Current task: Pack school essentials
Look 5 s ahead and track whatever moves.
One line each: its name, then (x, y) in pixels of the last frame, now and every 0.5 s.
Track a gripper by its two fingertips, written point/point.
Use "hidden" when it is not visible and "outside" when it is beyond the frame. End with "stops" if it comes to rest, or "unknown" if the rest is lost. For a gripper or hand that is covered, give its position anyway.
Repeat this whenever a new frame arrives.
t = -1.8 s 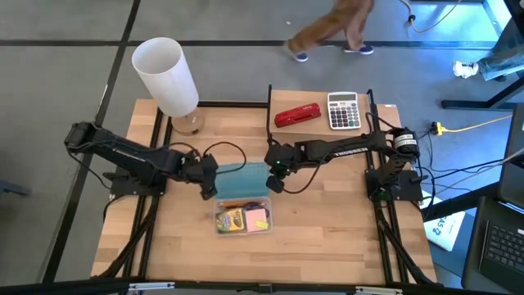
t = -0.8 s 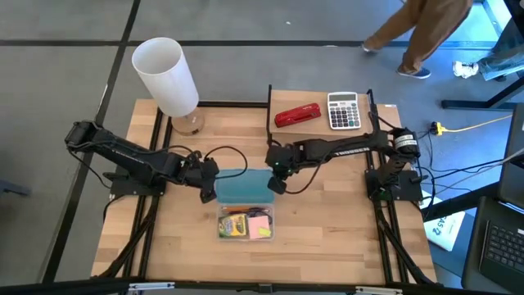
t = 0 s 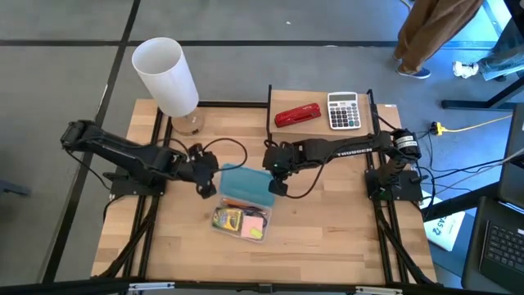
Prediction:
robot's left gripper: (219, 170)/(219, 170) (224, 161)/(224, 161) (223, 159)/(223, 159) (211, 181)/(211, 181) (209, 201)/(209, 201) (211, 197)/(211, 198) (210, 197)/(213, 200) (215, 199)/(218, 202) stops
robot's right gripper: (271, 173)/(271, 173) (266, 172)/(266, 172) (262, 163)/(262, 163) (263, 166)/(263, 166) (263, 168)/(263, 167) (263, 168)/(263, 167) (263, 168)/(263, 168) (263, 169)/(263, 168) (262, 172)/(262, 172) stops

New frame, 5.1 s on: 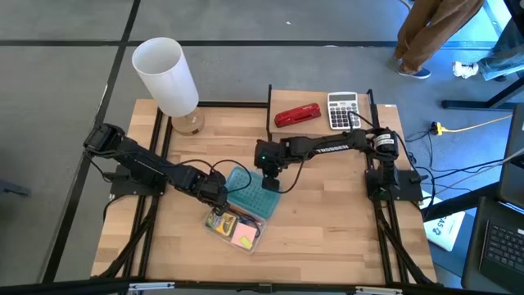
plastic pencil box with teal lid: (243, 210) (243, 210) (242, 211) (240, 213) (237, 213) (233, 214) (229, 215) (225, 216) stops
robot's left gripper: (218, 199)/(218, 199) (218, 199)/(218, 199) (218, 199)/(218, 199) (218, 198)/(218, 198) (219, 194)/(219, 194) (220, 191)/(220, 191) (220, 189)/(220, 189) (218, 192)/(220, 195) (217, 192)/(220, 196) (213, 186)/(217, 190) (209, 177)/(212, 181)
robot's right gripper: (263, 173)/(263, 173) (264, 175)/(264, 175) (262, 182)/(262, 181) (255, 181)/(256, 181) (251, 184)/(251, 184) (245, 190)/(245, 190) (241, 193)/(241, 193) stops

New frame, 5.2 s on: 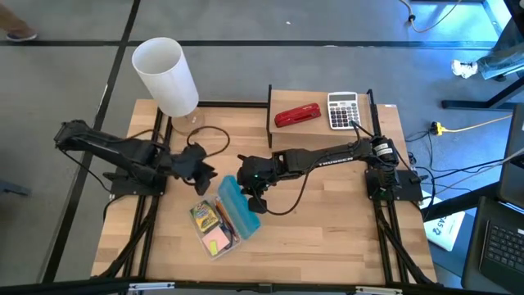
robot's left gripper: (214, 170)/(217, 175) (231, 166)/(233, 171) (231, 173)/(233, 178) (197, 188)/(199, 192) (177, 215)/(180, 220) (182, 223)/(183, 228) (189, 220)/(191, 225) stops
robot's right gripper: (241, 194)/(241, 194) (241, 194)/(241, 194) (241, 194)/(241, 194) (241, 194)/(241, 194) (241, 194)/(241, 194) (241, 193)/(241, 192) (241, 193)/(241, 192) (248, 181)/(248, 181) (270, 183)/(270, 183) (267, 195)/(267, 195) (261, 197)/(261, 197)

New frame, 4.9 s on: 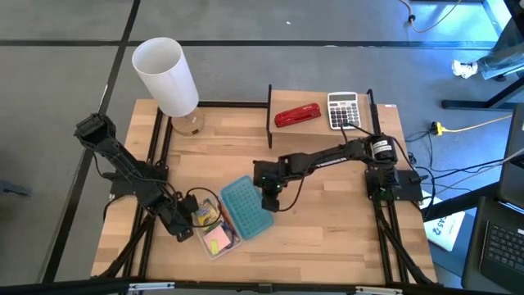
robot's left gripper: (191, 220)/(193, 225) (193, 218)/(194, 223) (193, 218)/(194, 223) (201, 214)/(203, 218) (208, 204)/(210, 209) (202, 205)/(205, 209) (180, 190)/(183, 195) (202, 188)/(204, 193) (212, 198)/(213, 204) (213, 201)/(214, 207) (218, 199)/(219, 204)
robot's right gripper: (262, 197)/(262, 197) (260, 199)/(260, 199) (254, 197)/(255, 197) (241, 197)/(241, 197) (240, 199)/(240, 199) (239, 200)/(239, 200) (239, 201)/(239, 201) (238, 197)/(238, 197) stops

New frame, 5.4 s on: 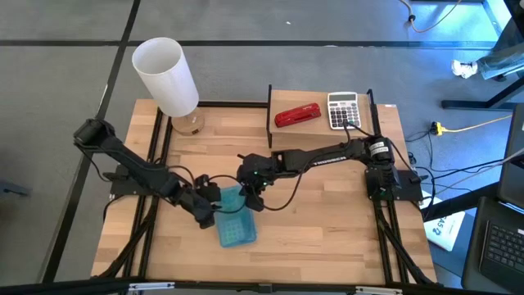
robot's left gripper: (219, 202)/(220, 208) (214, 193)/(214, 198) (201, 170)/(201, 170) (186, 153)/(186, 153) (178, 143)/(178, 143) (186, 150)/(186, 150) (190, 153)/(190, 153) (199, 162)/(199, 162) stops
robot's right gripper: (240, 195)/(240, 195) (248, 179)/(248, 179) (270, 154)/(270, 154) (297, 160)/(297, 160) (320, 156)/(320, 156) (332, 153)/(332, 153) (345, 152)/(345, 152) (337, 155)/(337, 154) (333, 149)/(333, 148) (329, 152)/(330, 151) (329, 152)/(330, 151)

